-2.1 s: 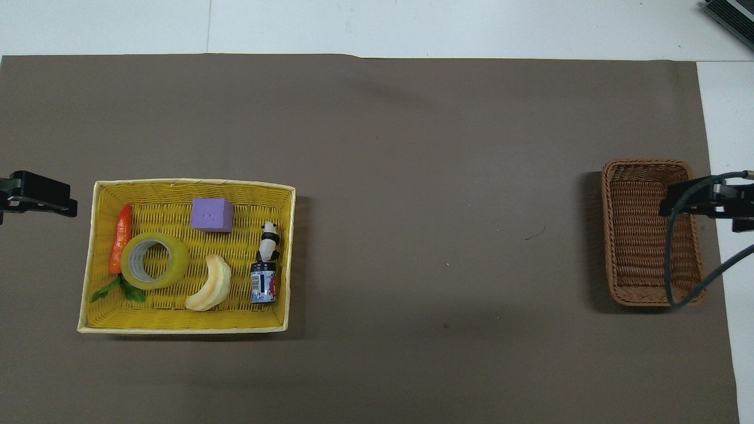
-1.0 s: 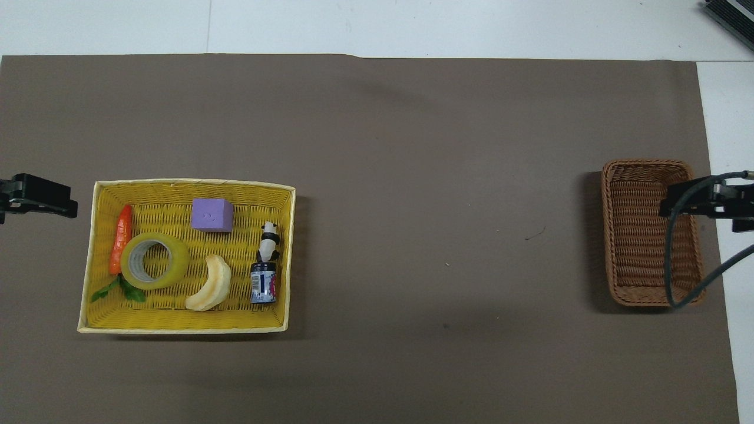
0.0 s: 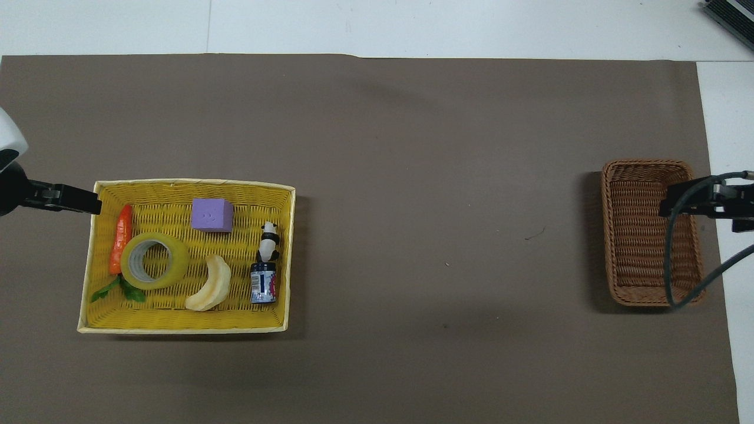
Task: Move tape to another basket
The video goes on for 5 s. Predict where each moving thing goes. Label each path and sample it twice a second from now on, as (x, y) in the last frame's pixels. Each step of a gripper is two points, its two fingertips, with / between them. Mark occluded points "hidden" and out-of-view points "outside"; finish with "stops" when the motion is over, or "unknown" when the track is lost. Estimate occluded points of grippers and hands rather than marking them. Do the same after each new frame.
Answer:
yellow tape roll: (154, 260) (154, 260) (154, 260) (159, 261) (155, 261) (154, 242) (235, 235) (321, 234) (406, 245) (451, 251) (462, 242)
robot's left gripper: (95, 206)/(37, 201) (116, 230)/(71, 213) (140, 256)/(104, 236) (143, 257)/(124, 247) (139, 253)/(130, 248) (124, 233)/(113, 228) (209, 228)/(197, 225) (302, 230)/(289, 231) (385, 249)/(371, 251) (431, 249)/(416, 252) (434, 244)/(418, 246)
robot's right gripper: (734, 223)/(666, 208) (734, 223)/(666, 208) (734, 223)/(666, 208) (734, 223)/(666, 208) (734, 223)/(666, 208) (734, 223)/(666, 208) (734, 223)/(666, 208) (734, 223)/(666, 208) (734, 223)/(665, 208) (665, 218)/(605, 210) (574, 227)/(534, 239)

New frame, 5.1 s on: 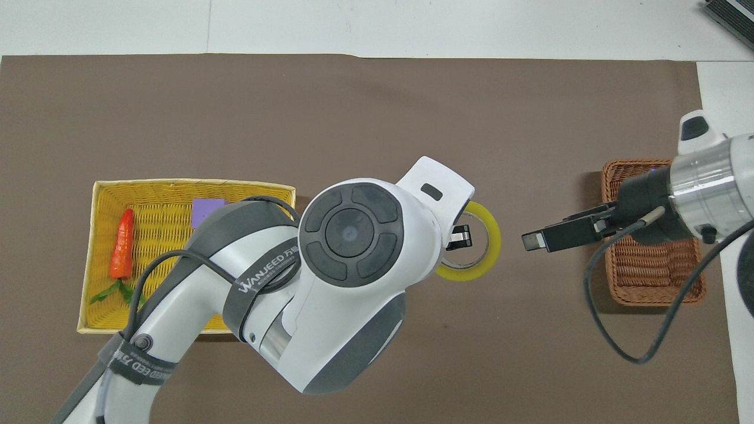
yellow tape roll: (463, 241) (481, 238) (496, 239) (514, 227) (561, 204) (612, 169) (633, 193) (655, 226) (650, 232) stops
robot's left gripper: (435, 243)/(419, 245) (452, 232)/(436, 235) (471, 240)/(455, 240) (473, 231)/(449, 232) (381, 204)/(326, 217) (301, 172)/(249, 189) (196, 146)/(142, 158) (100, 167)/(38, 171) (71, 186)/(2, 188) stops
robot's right gripper: (566, 226)/(528, 241) (526, 218)/(493, 241) (525, 223)/(501, 238) (510, 226)/(508, 227) (564, 203)/(564, 203) (612, 173)/(612, 173) (635, 196)/(635, 196) (657, 226)/(657, 226) (652, 232)/(652, 232) (661, 229)/(652, 230) (692, 197)/(665, 202)

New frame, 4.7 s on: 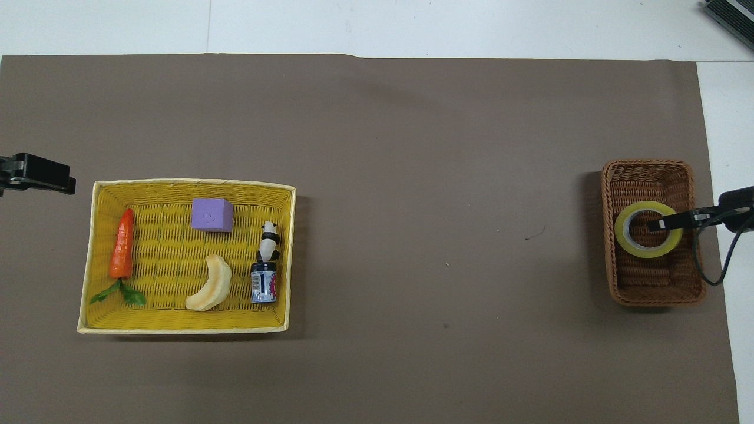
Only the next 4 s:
robot's right gripper: (669, 224)/(653, 226) (699, 179)/(668, 186) (726, 144)/(675, 154) (705, 173)/(644, 172) (749, 222)/(679, 214) (732, 225)/(663, 217) (732, 226)/(664, 217) (723, 227)/(655, 220) (728, 225)/(660, 224)

